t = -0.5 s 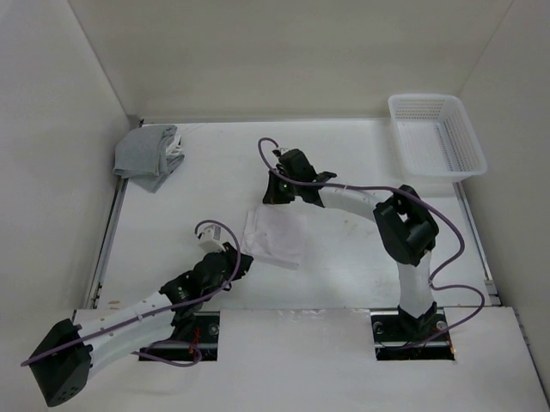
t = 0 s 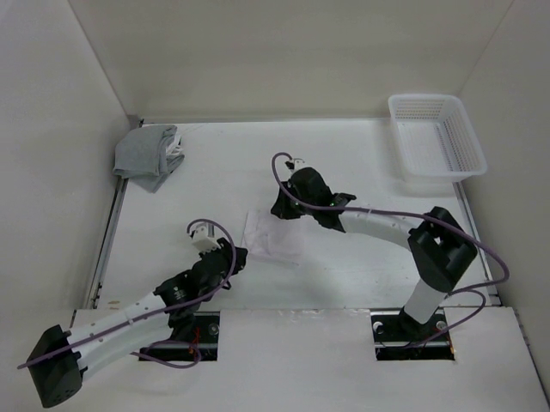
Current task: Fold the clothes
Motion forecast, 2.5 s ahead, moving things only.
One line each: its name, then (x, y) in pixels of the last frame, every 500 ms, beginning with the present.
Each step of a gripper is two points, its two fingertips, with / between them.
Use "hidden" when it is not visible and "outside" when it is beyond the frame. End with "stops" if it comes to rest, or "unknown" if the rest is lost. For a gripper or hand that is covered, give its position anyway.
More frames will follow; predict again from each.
robot's left gripper: (239, 251)/(245, 249) (240, 236)/(247, 234) (232, 219)/(238, 217) (267, 227)/(272, 226) (257, 245)/(261, 244) (247, 227)/(255, 225)
robot's right gripper: (271, 212)/(272, 212) (265, 234)/(268, 234) (242, 262)/(251, 260) (279, 223)/(279, 223) (275, 216)/(275, 216) (275, 198)/(278, 200)

